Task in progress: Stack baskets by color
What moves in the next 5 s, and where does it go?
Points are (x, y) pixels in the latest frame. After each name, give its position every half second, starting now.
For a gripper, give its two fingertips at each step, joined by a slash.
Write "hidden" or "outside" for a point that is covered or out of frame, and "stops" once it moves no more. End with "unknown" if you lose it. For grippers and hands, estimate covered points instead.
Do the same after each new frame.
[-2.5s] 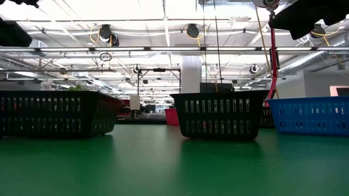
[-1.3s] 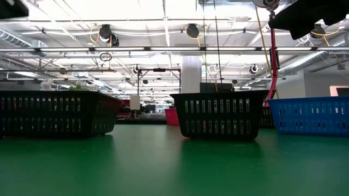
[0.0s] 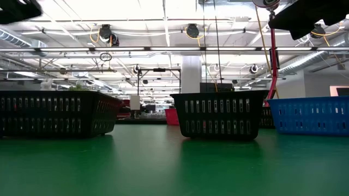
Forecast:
black plastic basket: (263, 115) (263, 115) (263, 115) (263, 115) (263, 115) (263, 115) (263, 115) (263, 115) (263, 115) (262, 115) (250, 107)
robot's left gripper: outside outside outside (89, 21)/(88, 21) (123, 23)/(122, 22) (121, 48)/(121, 48) (121, 48)/(121, 48) (125, 44)/(125, 44) (125, 44)/(125, 43) (126, 42)/(126, 42) (152, 24)/(152, 24)
robot's right gripper: (277, 15)/(272, 21) (277, 16)/(272, 22) (277, 16)/(272, 21) (267, 22)/(264, 27) (248, 43)/(247, 46) (258, 64)/(258, 64) (259, 81)/(260, 82) (260, 88)/(264, 87) (265, 99)/(269, 99) (264, 107)/(266, 106) (248, 101)/(249, 101)

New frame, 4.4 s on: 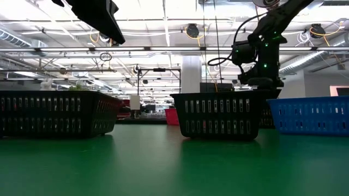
black plastic basket: (263, 115) (256, 111) (231, 92) (212, 73) (204, 71) (201, 70) (201, 71) (202, 73) (202, 74) (203, 73) (185, 55)
robot's left gripper: (125, 43)/(125, 43) (145, 28)/(145, 28) (169, 10)/(171, 7) (188, 18)/(192, 17) (194, 35)/(197, 38) (192, 46)/(192, 48) (190, 50)/(190, 50) (186, 52)/(186, 53) (196, 61)/(196, 64) (196, 59)/(196, 60) (182, 42)/(182, 42)
robot's right gripper: (265, 106)/(268, 106) (254, 105)/(255, 105) (233, 75)/(233, 75) (217, 55)/(217, 55) (209, 56)/(209, 56) (208, 54)/(208, 54) (208, 53)/(208, 53) (206, 53)/(206, 53) (206, 54)/(206, 54) (206, 55)/(206, 55) (209, 32)/(209, 34)

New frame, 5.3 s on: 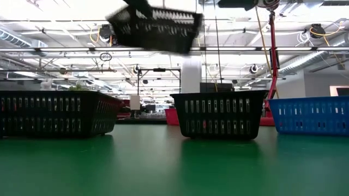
black plastic basket: (156, 30) hidden (54, 6) (54, 28) (53, 54) (53, 73) (53, 81) (51, 90) (52, 107) stops
robot's left gripper: (152, 17)/(152, 17) outside outside (64, 37)/(62, 36) (69, 62)/(68, 62) (67, 78)/(66, 78) (67, 79)/(66, 79) (66, 81)/(65, 79) (72, 84)/(65, 79) (112, 55)/(110, 51) (125, 37)/(124, 34)
robot's right gripper: outside/(222, 6) (258, 3)/(247, 14) outside/(245, 9) outside/(245, 9) outside/(245, 9) outside/(245, 9) outside/(245, 10) outside/(245, 10) outside/(245, 10) (252, 5)/(243, 17) (232, 40)/(230, 45)

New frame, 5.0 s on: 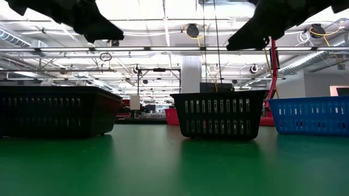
red plastic basket: (188, 117) (188, 117) (188, 117) (188, 117) (188, 117) (188, 117) (188, 117) (187, 100) (186, 78) (191, 60) (198, 43)
robot's left gripper: (125, 37)/(124, 34) (125, 33)/(124, 30) (121, 40)/(121, 37) (115, 50)/(114, 48) (114, 50)/(113, 48) (114, 50)/(113, 49) (117, 47)/(116, 45) (122, 41)/(121, 39) (128, 28)/(129, 26) (145, 15)/(146, 11) (173, 12)/(182, 10)
robot's right gripper: (232, 40)/(230, 45) (222, 55)/(223, 58) (192, 66)/(194, 66) (181, 77)/(180, 75) (185, 87)/(184, 85) (193, 95)/(195, 95) (202, 108)/(206, 109) (204, 108)/(204, 108) (198, 75)/(199, 75) (208, 36)/(209, 36) (222, 16)/(222, 17)

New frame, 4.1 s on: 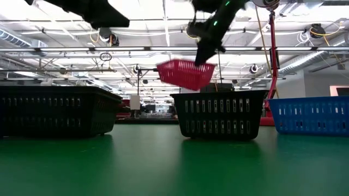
red plastic basket: (186, 74) (193, 57) (200, 40) (206, 26) (209, 27) (207, 27) (204, 36) (200, 54) (201, 57) (203, 55) (204, 52)
robot's left gripper: (129, 25)/(130, 22) (152, 13)/(155, 8) (182, 12)/(192, 10) (184, 27)/(192, 25) (185, 33)/(192, 31) (188, 37)/(193, 35) (188, 44)/(188, 44) (183, 58)/(183, 58) (183, 61)/(183, 61) (187, 57)/(187, 57) (188, 55)/(189, 55)
robot's right gripper: (199, 65)/(199, 65) (210, 31)/(210, 31) (221, 18)/(222, 18) (223, 24)/(224, 24) (225, 22)/(226, 22) (224, 21)/(225, 21) (228, 33)/(234, 31) (228, 10)/(238, 8) (200, 19)/(205, 11) (203, 33)/(205, 28) (207, 31)/(207, 31)

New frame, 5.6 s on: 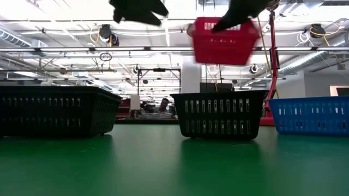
red plastic basket: (224, 41) (303, 4) (342, 3) hidden hidden hidden (346, 29) (346, 31) (346, 33) (346, 42) (347, 68)
robot's left gripper: (163, 24)/(170, 16) (150, 19)/(155, 7) (134, 29)/(137, 13) (135, 8)/outside outside (148, 0)/outside stops
robot's right gripper: (215, 30)/(215, 30) (269, 14)/(269, 14) outside outside outside outside outside outside outside outside outside

